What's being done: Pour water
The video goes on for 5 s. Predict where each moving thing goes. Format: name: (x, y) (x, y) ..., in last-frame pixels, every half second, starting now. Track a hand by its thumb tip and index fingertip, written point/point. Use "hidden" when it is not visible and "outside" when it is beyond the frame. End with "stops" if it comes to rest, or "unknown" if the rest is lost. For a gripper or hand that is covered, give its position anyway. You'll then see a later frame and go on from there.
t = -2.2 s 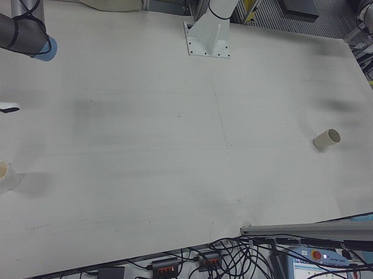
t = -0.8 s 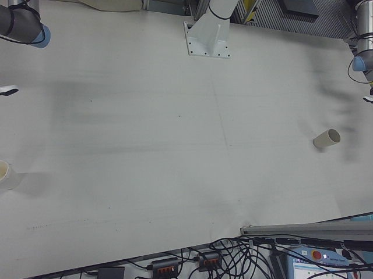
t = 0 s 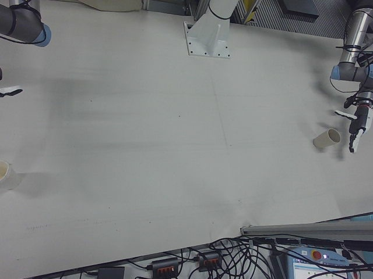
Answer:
beige cup: (326, 139) (326, 139) (326, 139) (326, 139) (326, 139) (326, 139) (329, 140) (332, 141) stops
left robot hand: (22, 90)/(0, 152) (21, 89)/(0, 152) (19, 88)/(0, 151) (17, 88)/(0, 151) (14, 87)/(0, 151) (11, 87)/(0, 151) outside outside outside outside outside
right robot hand: (335, 112)/(353, 152) (329, 116)/(347, 156) (323, 121)/(341, 161) (320, 123)/(337, 156) (318, 124)/(332, 151) (315, 125)/(327, 145) (317, 131)/(328, 145) (320, 136)/(330, 146) stops

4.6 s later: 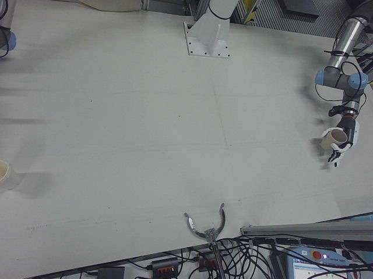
beige cup: (334, 139) (334, 139) (335, 139) (335, 138) (336, 137) (338, 136) (318, 130) (289, 121) (260, 113) hidden hidden
white paper cup: (5, 176) (5, 176) (5, 176) (6, 177) (7, 178) (6, 176) (32, 150) (70, 115) (108, 79) (181, 78) (259, 90)
left robot hand: outside outside outside outside (18, 171)/(1, 208) (15, 170)/(7, 192) (39, 140)/(45, 168) (74, 99)/(97, 140) (109, 57)/(149, 112) (183, 60)/(219, 106) (261, 78)/(287, 109)
right robot hand: (322, 136)/(332, 145) (322, 136)/(332, 144) (323, 135)/(333, 144) (324, 134)/(334, 143) (325, 133)/(335, 142) (326, 132)/(336, 141) (306, 126)/(314, 135) (277, 116)/(283, 127) (247, 107)/(251, 119) (239, 105)/(241, 118) (242, 106)/(243, 121)

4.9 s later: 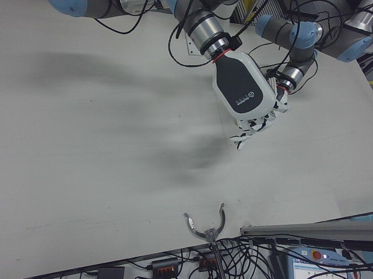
beige cup: hidden hidden (298, 120) (311, 116) (322, 115) (325, 119) (325, 121) (323, 126) (322, 131) (321, 134) (321, 135)
white paper cup: (260, 91) (248, 83) (236, 75) (150, 77) (86, 80) hidden (0, 155) (6, 165) (11, 175) (11, 179) (10, 180)
left robot hand: (262, 78)/(288, 109) (250, 71)/(282, 106) (237, 63)/(276, 103) (147, 59)/(181, 115) (82, 57)/(111, 124) outside outside outside outside outside outside
right robot hand: (240, 106)/(240, 120) (261, 109)/(265, 123) (282, 113)/(291, 125) (298, 110)/(308, 121) (310, 109)/(320, 119) (313, 113)/(323, 122) (312, 116)/(322, 123) (312, 121)/(321, 129) (311, 126)/(319, 134) (312, 129)/(317, 138) (314, 130)/(316, 141)

